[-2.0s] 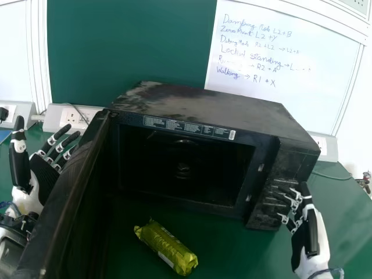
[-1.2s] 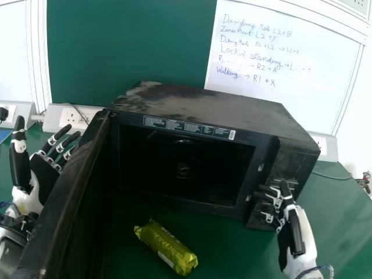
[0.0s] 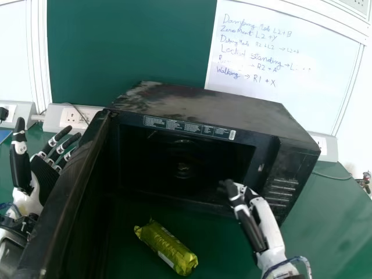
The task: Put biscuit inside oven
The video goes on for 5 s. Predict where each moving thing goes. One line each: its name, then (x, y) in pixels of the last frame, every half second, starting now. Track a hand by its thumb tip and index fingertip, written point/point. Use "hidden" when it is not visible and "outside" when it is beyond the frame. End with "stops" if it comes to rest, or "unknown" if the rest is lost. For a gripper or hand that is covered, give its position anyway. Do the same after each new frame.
right robot hand: (228, 180)/(219, 183) (205, 195)/(211, 186) (181, 210)/(203, 189) (161, 231)/(195, 201) (148, 251)/(184, 214) (143, 255)/(178, 217) (143, 251)/(177, 216) (142, 252)/(175, 219) (141, 256)/(172, 223) (139, 259)/(169, 227) (141, 256)/(173, 225)

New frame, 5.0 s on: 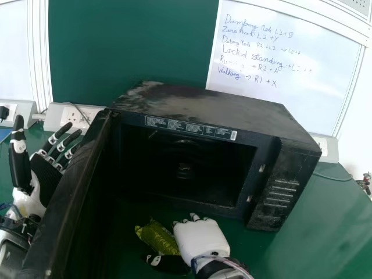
yellow-green biscuit packet: (166, 247) (166, 247) (166, 247) (163, 248) (161, 249) (159, 251) (156, 253) (156, 253) (156, 252) (159, 254) (164, 256)
right robot hand: (141, 256)/(173, 225) (143, 256)/(176, 225) (142, 261)/(174, 232) (139, 263)/(171, 236) (137, 265)/(169, 239) (136, 267)/(167, 241) (135, 266)/(165, 241) (137, 261)/(164, 239) (139, 257)/(163, 238) (144, 257)/(166, 239) (149, 259)/(170, 242)

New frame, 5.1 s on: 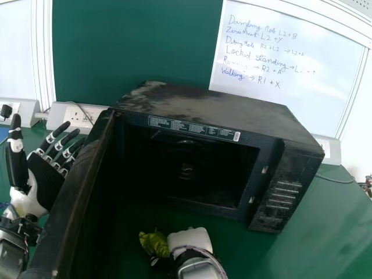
yellow-green biscuit packet: (165, 257) (168, 251) (170, 244) (174, 233) (180, 220) (181, 209) (179, 200) (178, 191) (178, 183) (180, 179) (183, 169)
right robot hand: (151, 259)/(170, 242) (152, 249)/(173, 236) (154, 238)/(177, 229) (157, 228)/(180, 218) (163, 218)/(185, 206) (164, 208)/(187, 196) (163, 198)/(186, 186) (162, 189)/(185, 177) (163, 179)/(184, 169) (165, 172)/(187, 163) (170, 162)/(190, 154)

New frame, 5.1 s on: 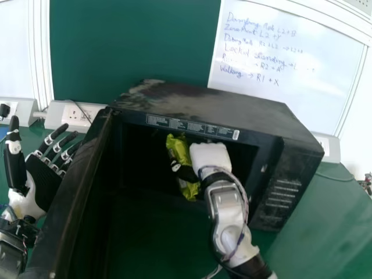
yellow-green biscuit packet: (184, 167) (188, 167) (189, 169) (188, 169) (190, 166) (193, 162) (196, 161) (194, 164) (190, 167) (188, 170) (188, 170)
right robot hand: (171, 160)/(191, 152) (175, 160)/(195, 153) (177, 163)/(197, 156) (177, 163)/(196, 156) (179, 160)/(197, 153) (181, 156)/(200, 149) (185, 155)/(203, 148) (183, 158)/(203, 149) (179, 163)/(203, 151) (174, 164)/(202, 150) (168, 159)/(197, 148)

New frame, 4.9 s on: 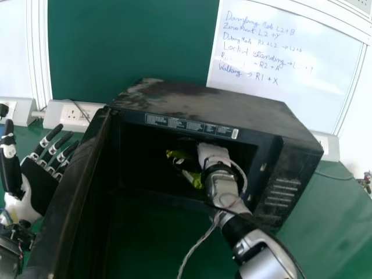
black microwave door: (80, 214) (80, 214) (80, 214) (80, 214) (80, 214) (80, 214) (80, 214) (105, 213) (130, 211) (155, 209) (168, 203)
left robot hand: (9, 120)/(62, 124) (9, 120)/(62, 126) (9, 123)/(61, 127) (10, 124)/(62, 129) (11, 126)/(61, 132) (13, 128)/(62, 136) (18, 130)/(66, 137) (28, 131)/(77, 139) (39, 132)/(88, 141) (49, 133)/(98, 144) (62, 130)/(110, 144)
right robot hand: (169, 159)/(198, 148) (166, 162)/(194, 152) (174, 171)/(195, 160) (177, 174)/(197, 163) (183, 179)/(202, 166) (198, 182)/(214, 170) (219, 184)/(233, 174) (244, 182)/(252, 174) (270, 180)/(272, 174) (295, 177)/(292, 174) (299, 177)/(296, 175)

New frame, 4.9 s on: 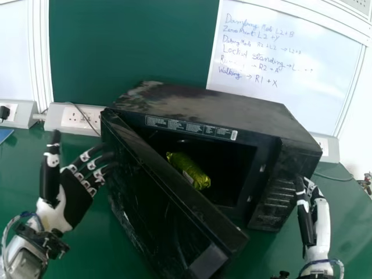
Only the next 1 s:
black microwave door: (163, 206) (187, 190) (188, 169)
left robot hand: (57, 131)/(105, 144) (84, 129)/(129, 147) (102, 130)/(144, 148)

